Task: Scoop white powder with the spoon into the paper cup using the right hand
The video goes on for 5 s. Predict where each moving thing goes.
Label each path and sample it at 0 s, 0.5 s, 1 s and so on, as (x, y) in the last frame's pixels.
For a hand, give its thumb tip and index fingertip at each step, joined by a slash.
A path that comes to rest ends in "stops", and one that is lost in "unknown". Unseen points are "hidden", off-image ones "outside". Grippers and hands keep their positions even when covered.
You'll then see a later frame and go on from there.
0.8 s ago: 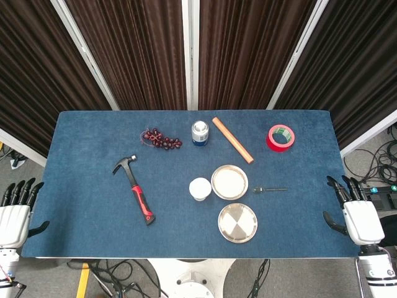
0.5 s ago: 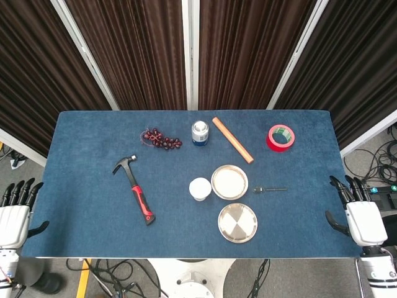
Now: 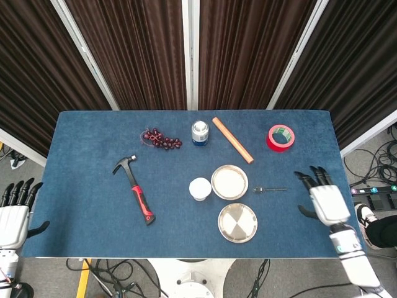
clear plastic spoon: (269, 189) (269, 189) (269, 189) (269, 189) (269, 189) (270, 187) (249, 179) (237, 181) (234, 181) (237, 179) (225, 177)
right robot hand: (298, 206)/(295, 172) (278, 195)/(273, 181) (274, 192)/(269, 183) (272, 191)/(269, 185) (271, 191)/(268, 186) (274, 189)/(270, 184) (257, 180)/(250, 173) (239, 181)/(234, 174) (235, 181)/(229, 173) (240, 180)/(235, 174) (232, 178)/(224, 171)

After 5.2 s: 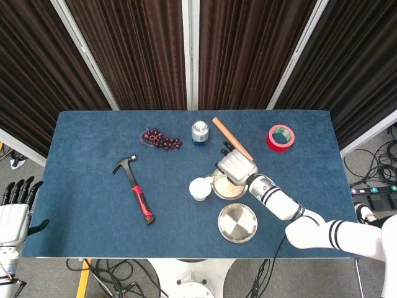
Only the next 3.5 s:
clear plastic spoon: (219, 176) (210, 178) (210, 175) (211, 176) (212, 178) (221, 187) (238, 214) (239, 222)
right robot hand: (227, 178)/(218, 169) (217, 177)/(207, 170) (218, 176)/(214, 168) (218, 177)/(215, 170) (216, 178)/(213, 172) (220, 190)/(212, 185) (242, 214)/(236, 207) (241, 222)/(235, 214)

